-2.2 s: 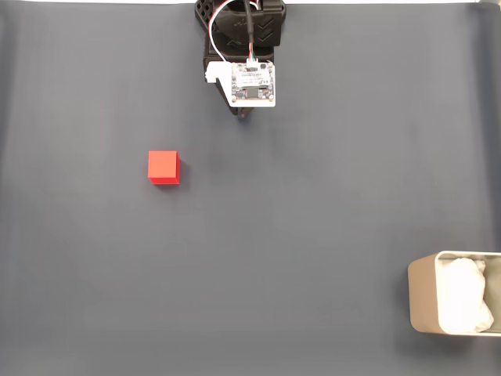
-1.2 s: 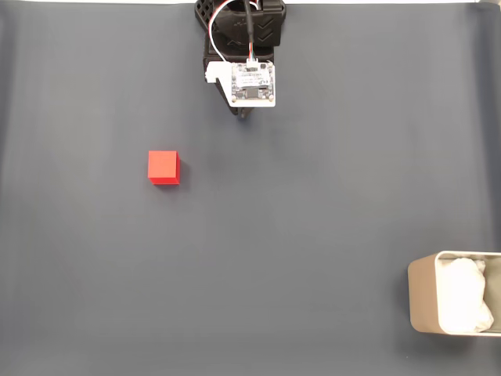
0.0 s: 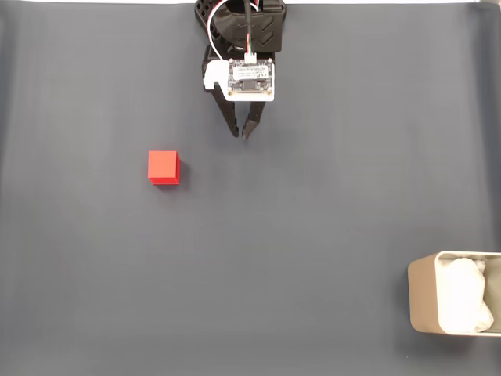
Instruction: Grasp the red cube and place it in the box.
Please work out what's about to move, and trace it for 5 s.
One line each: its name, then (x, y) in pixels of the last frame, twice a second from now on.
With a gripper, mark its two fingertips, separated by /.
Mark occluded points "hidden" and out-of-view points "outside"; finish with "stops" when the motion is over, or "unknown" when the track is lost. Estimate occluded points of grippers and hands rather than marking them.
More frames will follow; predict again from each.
black gripper: (236, 136)/(244, 139) (238, 156)/(246, 156) (237, 159)/(247, 159) (220, 162)/(231, 163) (162, 149)/(172, 153) (107, 112)/(118, 124) (107, 93)/(145, 125) (116, 106)/(177, 139) (127, 121)/(202, 151) (135, 133)/(212, 159) (136, 145)/(215, 170)

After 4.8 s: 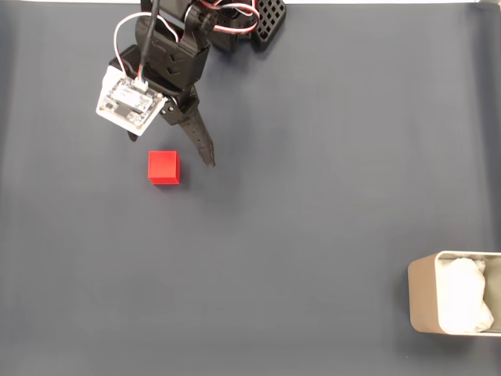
red cube: (164, 167) (164, 167) (164, 167) (164, 167) (164, 167) (164, 167) (169, 167) (171, 167) stops
black gripper: (134, 141)/(213, 167) (140, 152)/(219, 175) (143, 161)/(222, 183) (143, 165)/(222, 190) (143, 165)/(222, 189) (145, 166)/(226, 187) (152, 165)/(233, 183) (155, 165)/(236, 182) (156, 165)/(219, 182) (156, 165)/(202, 181) (157, 166)/(192, 179)

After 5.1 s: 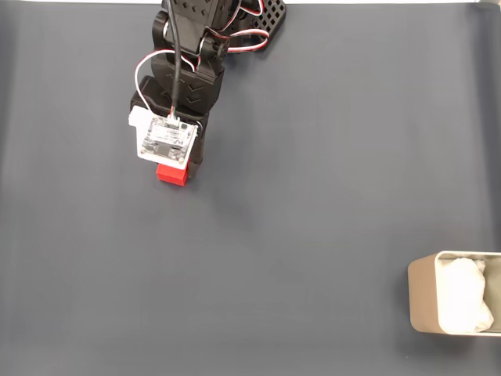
red cube: (174, 168) (183, 172) (259, 188) (376, 221) (463, 260) (495, 276) (497, 280) (498, 284) (474, 287) (449, 289) (449, 289)
black gripper: (157, 166)/(190, 179) (167, 171)/(201, 180) (238, 190)/(282, 195) (351, 230)/(400, 214) (440, 273)/(478, 249) (477, 290)/(499, 265) (480, 294)/(499, 268) (482, 297)/(499, 271) (484, 297)/(499, 263) (478, 297)/(494, 257) (444, 296)/(459, 272)

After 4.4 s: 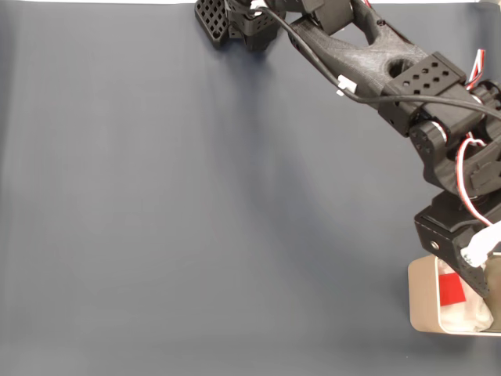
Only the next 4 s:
black gripper: (485, 297)/(499, 255) (451, 296)/(466, 269) (417, 295)/(431, 283) (363, 281)/(377, 281) (273, 220)/(284, 220) (243, 168)/(253, 169) (240, 137)/(248, 140) (238, 115)/(246, 118) (238, 115)/(246, 118)

